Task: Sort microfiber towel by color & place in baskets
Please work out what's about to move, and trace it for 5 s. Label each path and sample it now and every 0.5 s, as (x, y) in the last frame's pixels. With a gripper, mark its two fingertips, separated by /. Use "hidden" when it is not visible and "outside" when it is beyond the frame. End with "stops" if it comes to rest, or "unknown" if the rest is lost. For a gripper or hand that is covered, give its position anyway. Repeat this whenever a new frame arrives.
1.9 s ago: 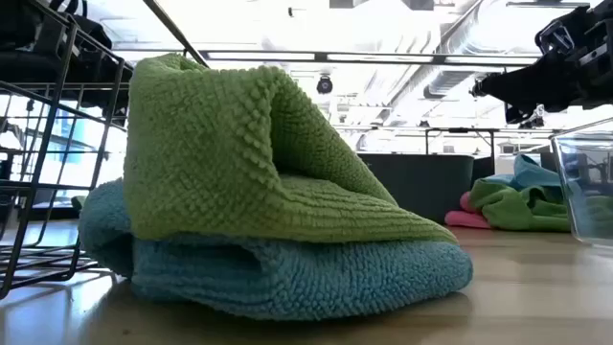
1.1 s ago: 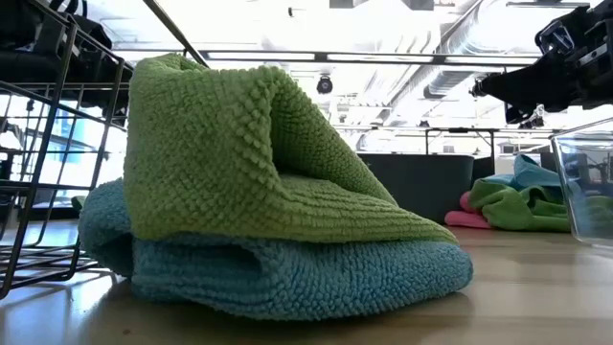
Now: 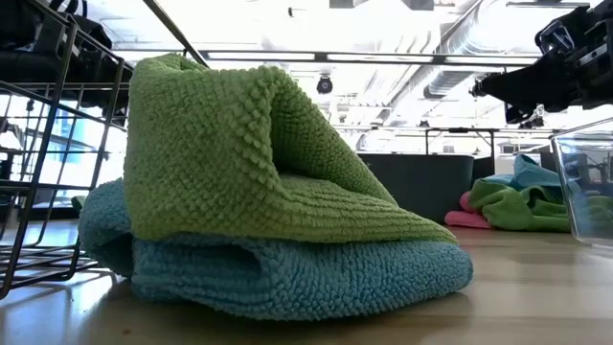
robot's right gripper: (480, 89)/(480, 89) (480, 88)/(480, 88) (480, 89)/(480, 89) (480, 89)/(480, 89) (480, 85)/(480, 85) (478, 36)/(478, 36) outside (484, 35)/(492, 38) (500, 100)/(520, 98) (511, 138)/(540, 139) (501, 170)/(531, 173)

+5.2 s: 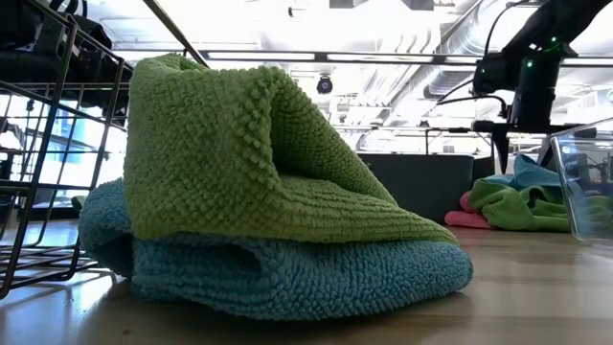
blue microfiber towel: (529, 178) (529, 180) (529, 179) (526, 168) (486, 129) (447, 86) (417, 55) (380, 26) (410, 7) (516, 3) hidden
robot's right gripper: (504, 174)/(535, 177) (502, 189)/(533, 190) (516, 190)/(518, 190) (514, 163)/(514, 163) (479, 104)/(479, 104) (447, 46)/(447, 46) (405, 17)/(405, 17) outside outside outside outside

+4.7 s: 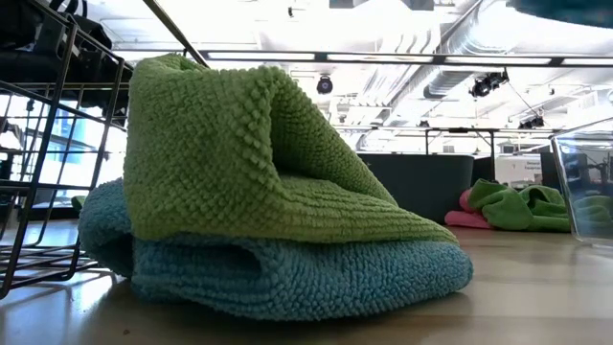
blue microfiber towel: (567, 4) hidden hidden (607, 192) (601, 129) hidden hidden hidden hidden hidden hidden

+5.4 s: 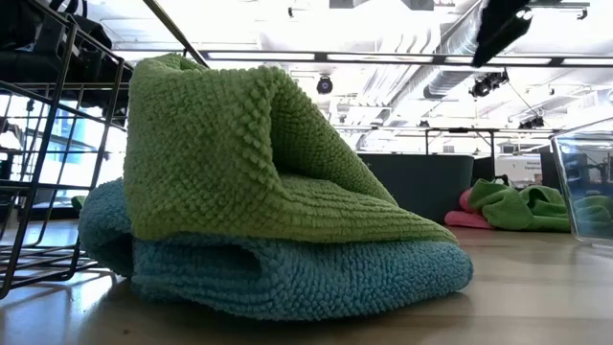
robot's left gripper: (168, 88)/(168, 88) (168, 88)/(168, 88) (168, 88)/(168, 88) (168, 88)/(168, 88) (171, 68)/(171, 68) (166, 40)/(166, 40) (170, 34)/(170, 27) (199, 38)/(205, 22) (206, 44)/(214, 32) (184, 97)/(195, 94) (169, 135)/(186, 134)
robot's right gripper: (468, 53)/(470, 72) (442, 92)/(462, 99) (460, 85)/(486, 93) (460, 85)/(486, 94) (441, 72)/(465, 91) (438, 82)/(464, 101) (432, 79)/(456, 99) (440, 85)/(460, 100) (458, 96)/(460, 97) stops

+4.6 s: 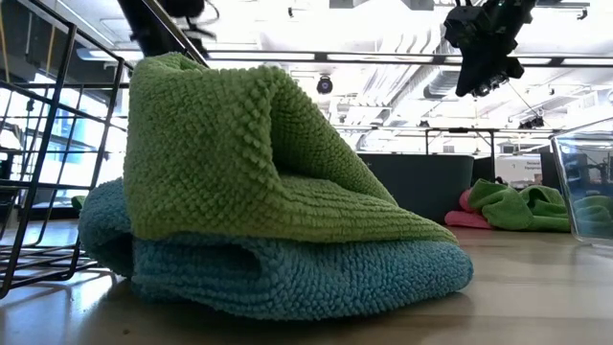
blue microfiber towel: hidden hidden hidden hidden hidden (153, 172) (169, 124) (181, 79) (198, 66) (241, 57) (312, 43)
robot's left gripper: (179, 109)/(191, 107) (170, 140)/(187, 139) (167, 158)/(184, 157) (157, 179)/(175, 179) (166, 179)/(167, 179) (168, 126)/(168, 126) (173, 57)/(173, 57) (171, 11)/(171, 11) (184, 10)/(184, 10) outside outside
robot's right gripper: (459, 96)/(459, 96) (458, 95)/(458, 95) (458, 95)/(458, 95) (455, 94)/(455, 94) (455, 94)/(455, 94) (453, 93)/(453, 93) (446, 90)/(446, 90) (443, 88)/(443, 88) (435, 84)/(435, 84) (423, 74)/(423, 74) (389, 26)/(389, 26)

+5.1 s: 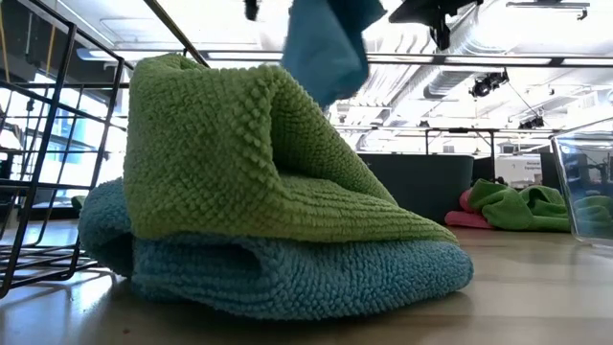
blue microfiber towel: (328, 40) (393, 47) (459, 47) (525, 45) (544, 43) (469, 53) (402, 59) (380, 56) (358, 40) (360, 48) (346, 52)
robot's right gripper: (388, 21)/(388, 21) outside outside outside outside outside outside outside outside outside outside/(359, 9)

